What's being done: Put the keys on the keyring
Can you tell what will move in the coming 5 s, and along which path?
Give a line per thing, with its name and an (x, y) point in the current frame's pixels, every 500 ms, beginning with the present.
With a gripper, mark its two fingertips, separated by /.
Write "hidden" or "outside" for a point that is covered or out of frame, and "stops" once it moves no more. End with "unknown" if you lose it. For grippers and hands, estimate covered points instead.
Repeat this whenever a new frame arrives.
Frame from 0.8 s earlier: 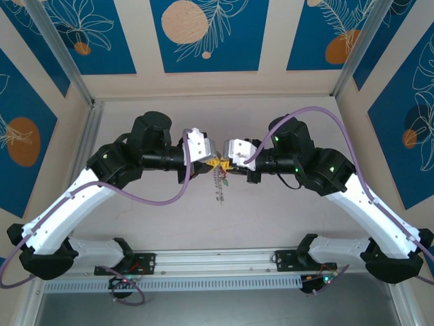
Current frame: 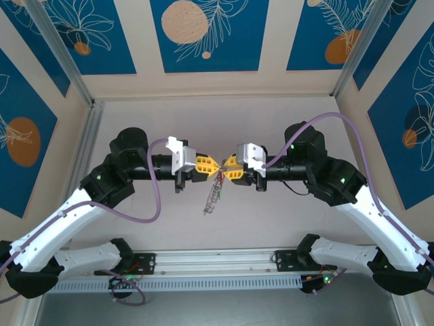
metal keyring holder: (215, 190) (210, 184) (209, 179) (218, 175) (230, 189) (219, 185) (214, 173) (216, 181) (215, 181) stops
key with green tag: (219, 192) (218, 188) (218, 186) (220, 183) (231, 185) (223, 187) (214, 173) (215, 177) (220, 178) stops
key with red tag: (220, 178) (220, 176) (220, 174) (223, 170) (227, 174) (224, 175) (219, 163) (218, 167) (219, 168) stops
robot's left gripper: (218, 168)/(218, 168) (221, 166)/(221, 166) (223, 160)/(223, 160) (219, 155)/(219, 155) (219, 159)/(219, 159) (221, 159)/(221, 159) (213, 148)/(214, 154) (215, 157)/(216, 161) (215, 158)/(215, 162) (209, 157)/(211, 164) (214, 160)/(214, 160)
robot's right gripper: (224, 173)/(225, 166) (223, 170)/(223, 170) (223, 172)/(224, 164) (231, 170)/(232, 161) (227, 168)/(228, 159) (225, 163)/(225, 162) (224, 149)/(224, 149) (219, 156)/(219, 156) (218, 159)/(218, 159) stops

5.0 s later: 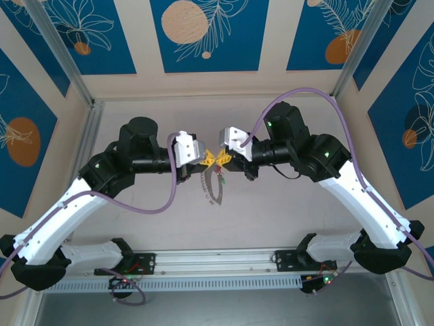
metal keyring holder: (212, 181) (224, 181) (220, 177) (210, 171) (218, 170) (220, 192) (227, 198) stops
key with green tag: (222, 179) (227, 180) (223, 179) (218, 171) (219, 170) (231, 184) (251, 194) stops
key with red tag: (220, 170) (224, 170) (222, 167) (217, 160) (218, 162) (231, 178) (248, 185) (256, 192) stops
robot's left gripper: (214, 160)/(214, 160) (219, 159)/(219, 159) (217, 152)/(217, 152) (214, 146)/(214, 146) (214, 151)/(214, 151) (227, 173)/(227, 173) (244, 180)/(244, 180) (243, 178)/(248, 184) (195, 173)/(211, 186) (134, 160)/(159, 161) (124, 159)/(148, 159)
robot's right gripper: (217, 162)/(217, 161) (222, 167)/(223, 157) (224, 166)/(224, 160) (228, 172)/(228, 163) (240, 155)/(253, 138) (275, 138)/(295, 132) (277, 136)/(297, 131) (275, 140)/(295, 136) (267, 154)/(289, 153) (279, 160)/(301, 161) (272, 153)/(292, 152)

